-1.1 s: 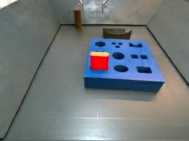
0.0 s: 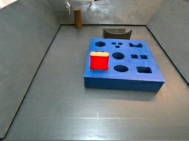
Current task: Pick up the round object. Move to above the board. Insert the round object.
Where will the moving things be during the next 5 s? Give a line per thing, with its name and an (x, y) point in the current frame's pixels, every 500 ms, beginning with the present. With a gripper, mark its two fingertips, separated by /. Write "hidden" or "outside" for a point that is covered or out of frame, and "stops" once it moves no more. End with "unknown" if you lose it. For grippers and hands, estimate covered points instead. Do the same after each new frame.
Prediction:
gripper: (87, 15)/(72, 14) (85, 14)/(71, 14) (85, 16)/(70, 15) (81, 16)/(74, 16) (81, 16)/(74, 16) (80, 16)/(74, 15) (83, 10)/(76, 9) (84, 0)/outside outside outside outside

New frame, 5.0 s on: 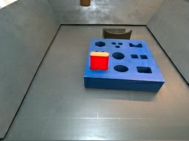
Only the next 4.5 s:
brown cylinder peg: hidden hidden hidden hidden (112, 3) (115, 12) (122, 26) (125, 37) (124, 40) (121, 41)
gripper: outside outside outside outside outside (124, 7)/(110, 7) (130, 27)/(117, 26) (133, 36)/(122, 36) (131, 37)/(120, 37) (128, 40)/(116, 39)

